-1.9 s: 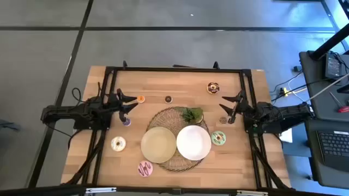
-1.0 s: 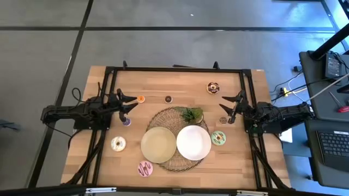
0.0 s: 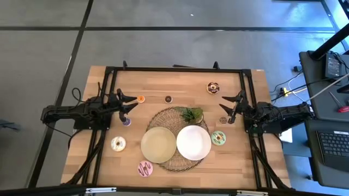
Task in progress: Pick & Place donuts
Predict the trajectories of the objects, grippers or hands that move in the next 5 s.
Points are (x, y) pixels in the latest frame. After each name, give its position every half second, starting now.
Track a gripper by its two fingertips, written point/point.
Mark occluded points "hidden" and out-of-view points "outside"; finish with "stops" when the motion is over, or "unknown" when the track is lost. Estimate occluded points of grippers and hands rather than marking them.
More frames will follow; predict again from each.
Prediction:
robot's left gripper: (137, 99)/(138, 104) (137, 99)/(138, 104) (137, 99)/(138, 104) (137, 99)/(138, 104) (135, 94)/(137, 98) (135, 96)/(137, 98) (138, 92)/(140, 94) (139, 93)/(143, 96) (137, 95)/(141, 97) (138, 97)/(140, 99) (145, 95)/(145, 95)
robot's right gripper: (220, 104)/(222, 97) (220, 104)/(222, 97) (220, 104)/(222, 97) (220, 103)/(222, 98) (220, 102)/(222, 97) (224, 94)/(228, 90) stops

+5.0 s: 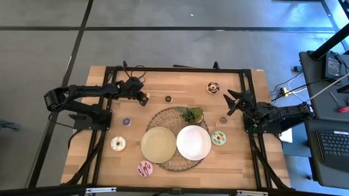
small orange donut: (146, 96) (153, 117) (160, 137) (159, 140) (157, 142) (158, 142) stops
robot's left gripper: (145, 95)/(145, 95) (156, 118)/(156, 118) (160, 135)/(160, 136) (159, 143)/(159, 143) (157, 140)/(157, 140) (158, 140)/(158, 141) (159, 137)/(159, 140) (157, 133)/(157, 137) (125, 119)/(128, 122) stops

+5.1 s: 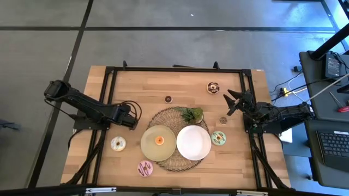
robot's left gripper: (124, 119)/(128, 120) (126, 119)/(127, 120) (154, 128)/(154, 128) (153, 145)/(153, 145) (154, 143)/(154, 143) (155, 142)/(155, 142) (154, 142)/(154, 142) (155, 143)/(155, 143) (155, 142)/(155, 143) stops

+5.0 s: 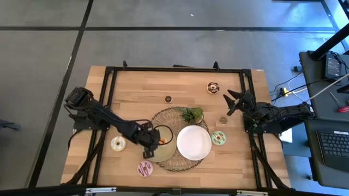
robot's left gripper: (154, 140)/(155, 145) (160, 114)/(161, 120) (168, 95)/(171, 99) (166, 94)/(169, 98) (167, 97)/(169, 100) (168, 98)/(168, 99) (159, 115)/(159, 115) (157, 131)/(157, 131) (156, 133)/(156, 133) (156, 134)/(156, 135) (155, 135)/(155, 136)

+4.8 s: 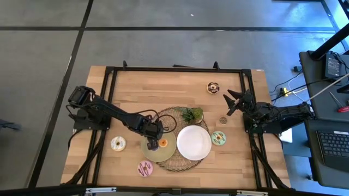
large mint green donut: (218, 138) (218, 138) (218, 138) (218, 138) (218, 138) (218, 138) (218, 138) (218, 138) (218, 138) (216, 136) (202, 130)
robot's left gripper: (156, 134)/(156, 134) (155, 135)/(155, 136) (155, 133)/(156, 138) (163, 121)/(164, 127) (173, 114)/(172, 120) (172, 96)/(172, 101) (169, 89)/(171, 94) (175, 106)/(175, 111) (174, 114)/(173, 120) (173, 119)/(172, 124) (173, 119)/(172, 124)
robot's right gripper: (224, 94)/(228, 90) (224, 94)/(228, 90) (224, 94)/(228, 90) (223, 98)/(226, 92) (214, 102)/(217, 95) (211, 112)/(214, 106) (212, 119)/(214, 113) (218, 134)/(220, 129) (219, 137)/(222, 132) (217, 135)/(218, 134) (206, 127)/(206, 126)

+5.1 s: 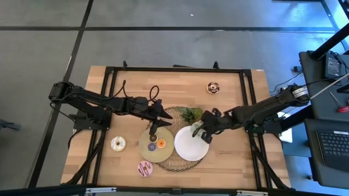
large mint green donut: (198, 129) (195, 135) (193, 136) (192, 136) stops
large chocolate drizzled donut: (213, 88) (213, 88) (213, 88) (213, 88) (213, 88) hidden (213, 88) (213, 88) (214, 87) (214, 92) (208, 119)
robot's left gripper: (173, 119)/(172, 124) (172, 119)/(172, 125) (172, 119)/(172, 125) (169, 126)/(168, 131) stops
robot's right gripper: (200, 127)/(200, 127) (194, 134)/(195, 133) (194, 135)/(195, 134) (194, 136)/(196, 131) (208, 120)/(211, 116) (218, 89)/(223, 87) (215, 84)/(220, 82) (216, 87)/(220, 85) (218, 88)/(218, 88) (220, 86)/(220, 86) (211, 120)/(211, 119)

